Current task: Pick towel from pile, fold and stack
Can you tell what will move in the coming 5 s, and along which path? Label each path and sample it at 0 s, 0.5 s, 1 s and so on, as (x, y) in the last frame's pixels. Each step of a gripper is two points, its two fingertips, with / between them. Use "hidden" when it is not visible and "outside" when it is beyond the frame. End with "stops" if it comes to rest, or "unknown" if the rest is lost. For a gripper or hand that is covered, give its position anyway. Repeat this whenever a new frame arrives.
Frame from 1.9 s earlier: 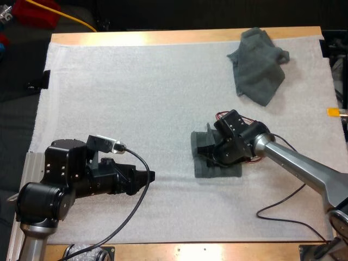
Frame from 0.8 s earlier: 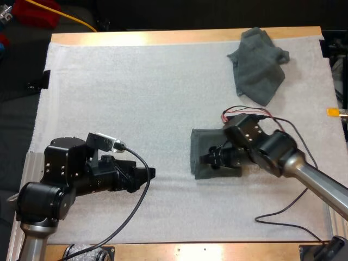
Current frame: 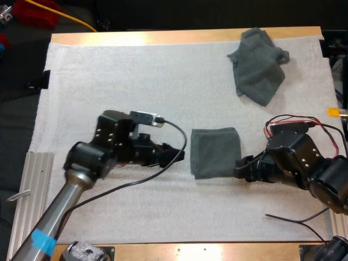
folded gray towel: (216, 153) (216, 153) (216, 153) (216, 153) (218, 154) (200, 159) (159, 154) (123, 147) (98, 143) (91, 143) (90, 144)
robot's left gripper: (170, 152)/(187, 152) (188, 153)/(205, 149) (195, 163)/(212, 158) (203, 166)/(219, 159) (213, 165)/(214, 165) (189, 164)/(190, 163) (143, 160)/(144, 160) (107, 151)/(108, 151) (81, 148)/(83, 147) (58, 142)/(80, 137) (62, 127)/(84, 120)

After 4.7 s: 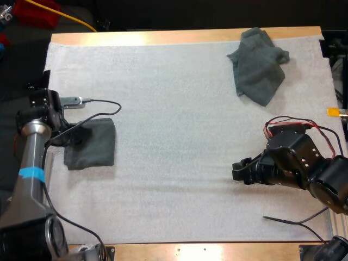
robot's left gripper: (59, 137)/(81, 131) (67, 121)/(90, 115) (96, 120)/(120, 119) (100, 124)/(124, 126) (86, 132)/(113, 135) (74, 156)/(102, 161) (60, 200)/(89, 208) (58, 238)/(87, 249) (62, 238)/(90, 248) (67, 201)/(96, 212) (83, 185)/(109, 194)
robot's right gripper: (234, 166)/(254, 155) (244, 158)/(265, 146) (275, 139)/(299, 130) (303, 132)/(328, 123) (315, 133)/(343, 123) (333, 158)/outside outside outside outside outside (335, 175)/outside

